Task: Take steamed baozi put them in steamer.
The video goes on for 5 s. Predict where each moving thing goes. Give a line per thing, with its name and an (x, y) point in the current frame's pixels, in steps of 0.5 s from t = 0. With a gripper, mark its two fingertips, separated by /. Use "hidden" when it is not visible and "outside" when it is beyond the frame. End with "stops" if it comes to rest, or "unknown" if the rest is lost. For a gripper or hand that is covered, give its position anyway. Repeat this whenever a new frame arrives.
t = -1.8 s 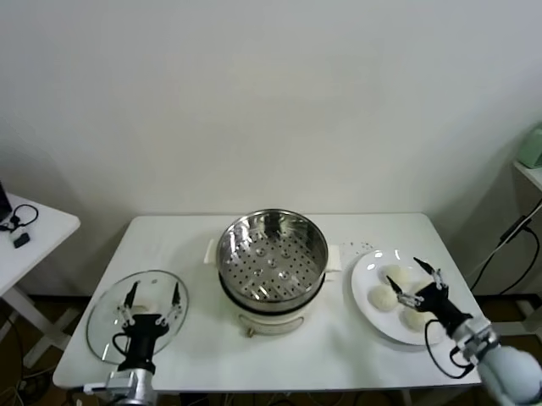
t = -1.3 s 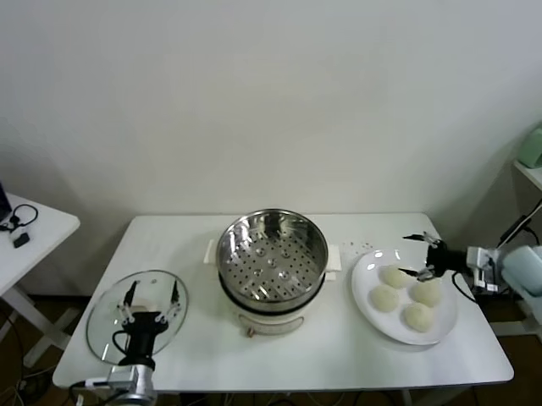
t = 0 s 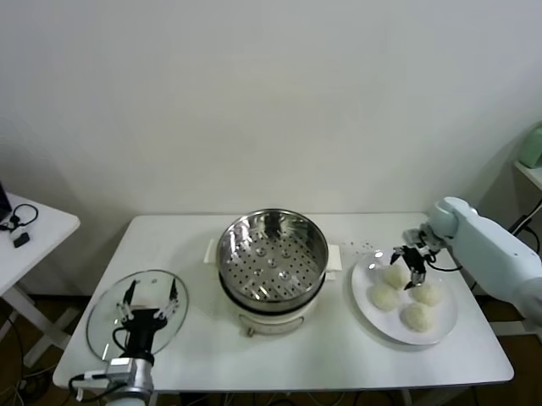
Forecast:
white baozi: (395, 277) (391, 259) (386, 241) (381, 222) (346, 229) (311, 235) (275, 242) stops
robot's left gripper: (133, 284)/(171, 281) (134, 285)/(172, 283) (134, 288)/(171, 285) (137, 291)/(175, 289) (140, 295)/(177, 293) (139, 294)/(177, 293) (138, 300)/(176, 297) (138, 300)/(176, 298) (137, 297)/(175, 294) (133, 296)/(171, 291) (130, 298)/(168, 293)
robot's right gripper: (389, 266)/(402, 292) (389, 266)/(399, 289) (386, 256)/(397, 277) (359, 206)/(378, 225) (299, 197)/(324, 210) (264, 236)/(290, 241) (262, 244)/(288, 246) (263, 244)/(293, 246) (276, 228)/(307, 234) (341, 214)/(365, 239) (379, 253)/(394, 282)

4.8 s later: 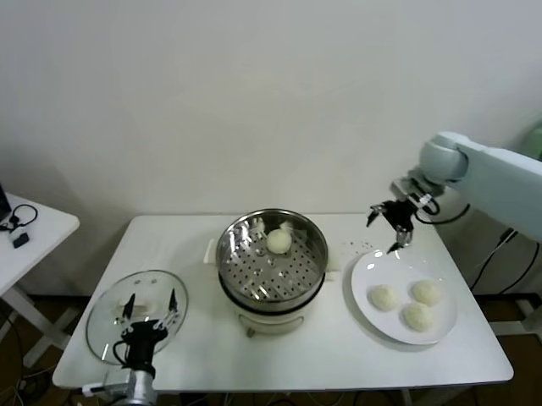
white baozi: (384, 298) (384, 298) (384, 298) (384, 298) (383, 280) (344, 253) (295, 224) (262, 230) (252, 251) (250, 259) (248, 262)
robot's left gripper: (133, 297)/(170, 292) (131, 302)/(168, 297) (129, 306)/(167, 300) (129, 307)/(167, 302) (129, 308)/(167, 302) (135, 306)/(173, 302) (146, 308)/(183, 305) (141, 307)/(180, 303) (140, 302)/(178, 299) (145, 302)/(183, 299) (144, 302)/(182, 300)
robot's right gripper: (372, 235)/(390, 263) (382, 273)/(395, 302) (377, 285)/(389, 314) (378, 289)/(388, 313) (378, 272)/(385, 295) (353, 213)/(358, 236) (292, 197)/(296, 221) (252, 226)/(257, 250) (251, 245)/(256, 270) (245, 252)/(251, 276) (244, 248)/(250, 276)

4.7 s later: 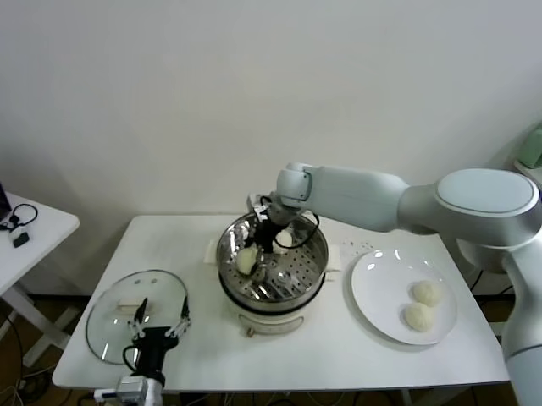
white baozi: (418, 317) (418, 317) (418, 317) (418, 317) (418, 317) (418, 317) (418, 317) (418, 313) (409, 287) (370, 245) (307, 231)
robot's right gripper: (244, 251)/(250, 277) (247, 246)/(255, 274) (306, 230)/(320, 259) (380, 256)/(399, 286) (412, 294)/(431, 325) (415, 301)/(433, 332) (408, 303)/(426, 333) (408, 306)/(424, 332) (402, 290)/(418, 314) (362, 224)/(385, 242) (293, 232)/(321, 238)

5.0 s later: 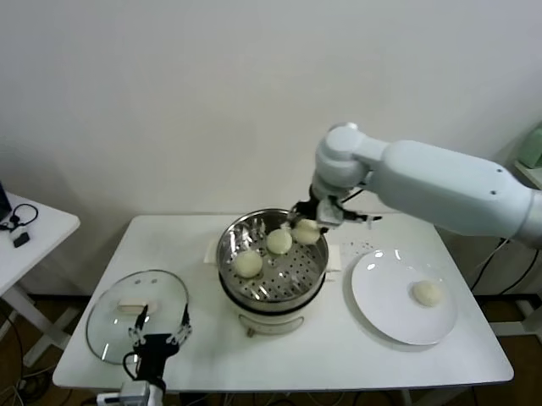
white baozi: (307, 231) (268, 267) (274, 284) (284, 288) (282, 287) stops
robot's right gripper: (293, 232)/(321, 238) (254, 271)/(283, 268) (259, 290)/(288, 283) (268, 294)/(297, 288) (266, 295)/(300, 287) (268, 267)/(303, 265) (326, 232)/(354, 255) (402, 245)/(421, 274) (432, 271)/(448, 301) (421, 279)/(434, 308) (420, 282)/(432, 309)

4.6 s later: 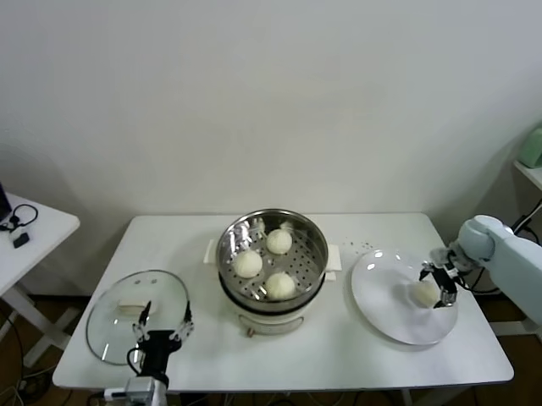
white baozi: (427, 293) (422, 285) (416, 277) (379, 243) (343, 229) (323, 241) (302, 252) (302, 258) (303, 263) stops
robot's left gripper: (148, 304)/(185, 303) (148, 303)/(185, 303) (148, 303)/(185, 303) (158, 298)/(195, 297) (162, 292)/(199, 292) (156, 293)/(194, 292) (152, 295)/(190, 293) stops
robot's right gripper: (420, 280)/(433, 309) (420, 282)/(431, 308) (420, 279)/(429, 304) (386, 242)/(390, 264) (323, 205)/(326, 227) (287, 219)/(292, 241) (294, 243)/(300, 265) (299, 251)/(305, 273) (298, 250)/(306, 276) (291, 242)/(300, 269) (292, 223)/(296, 252)

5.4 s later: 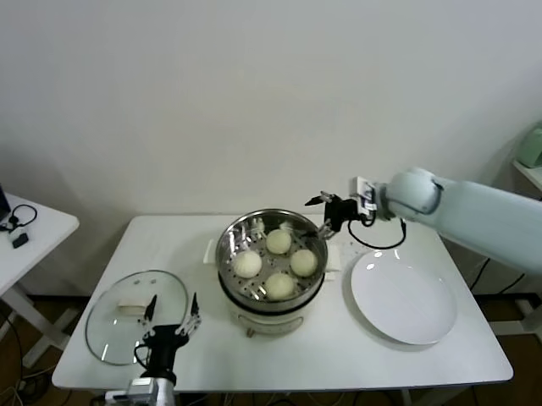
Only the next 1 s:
robot's right gripper: (303, 209)/(301, 240) (330, 205)/(315, 234) (353, 221)/(327, 242)

